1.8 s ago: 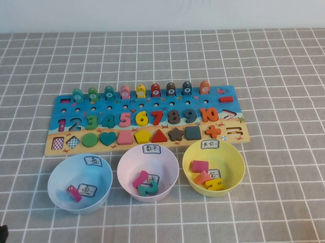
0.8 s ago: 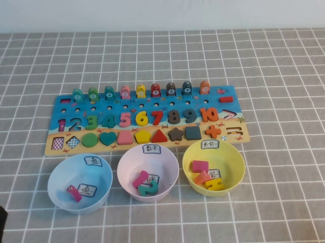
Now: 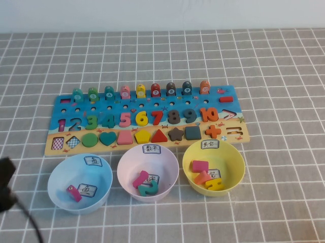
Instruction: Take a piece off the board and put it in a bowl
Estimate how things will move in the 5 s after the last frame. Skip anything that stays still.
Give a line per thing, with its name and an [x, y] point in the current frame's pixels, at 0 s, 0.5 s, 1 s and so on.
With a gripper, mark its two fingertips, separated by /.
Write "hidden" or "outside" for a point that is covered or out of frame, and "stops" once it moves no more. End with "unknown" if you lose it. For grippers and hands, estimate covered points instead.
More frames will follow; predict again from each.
robot's left gripper: [4, 169]/[4, 169] [35, 91]/[35, 91] [63, 77]/[63, 77] [71, 69]/[72, 69] [71, 81]/[72, 81] [64, 84]/[76, 84] [69, 87]/[81, 86] [70, 89]/[82, 89] [71, 93]/[83, 93] stops

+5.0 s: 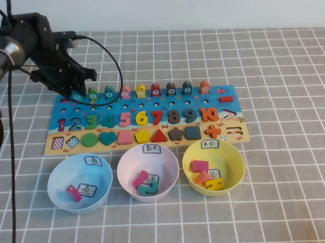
teal toy fish: [78, 95] [78, 95] [78, 95] [77, 95] [76, 95] [73, 91] [64, 83] [56, 75] hidden hidden hidden
robot's left gripper: [72, 93]/[83, 93] [72, 93]/[83, 93] [74, 94]/[85, 93] [73, 94]/[84, 94] [74, 94]/[82, 94] [73, 92]/[81, 91] [62, 81]/[71, 81] [52, 71]/[62, 72] [33, 129]/[45, 132] [54, 189]/[63, 195] [64, 189]/[73, 194]

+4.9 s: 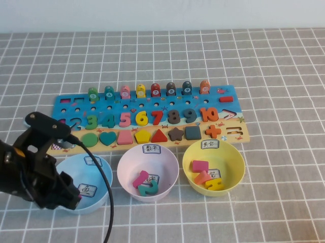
magenta toy fish: [74, 193] [74, 193] [74, 193] [73, 193] [73, 193] [72, 193] [72, 187] [72, 184] stops
robot's left gripper: [62, 191]/[71, 196] [69, 185]/[77, 189] [84, 180]/[92, 185] [83, 181]/[90, 186] [81, 185]/[89, 190] [80, 185]/[89, 191] [75, 165]/[89, 174] [57, 195]/[58, 195] [50, 211]/[50, 212] [36, 210]/[36, 210] [2, 179]/[2, 179]

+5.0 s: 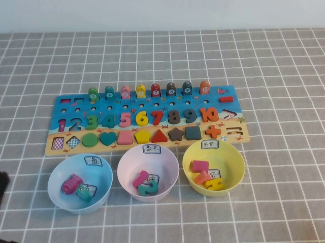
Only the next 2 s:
robot's left gripper: [2, 179]/[2, 179] outside outside stops

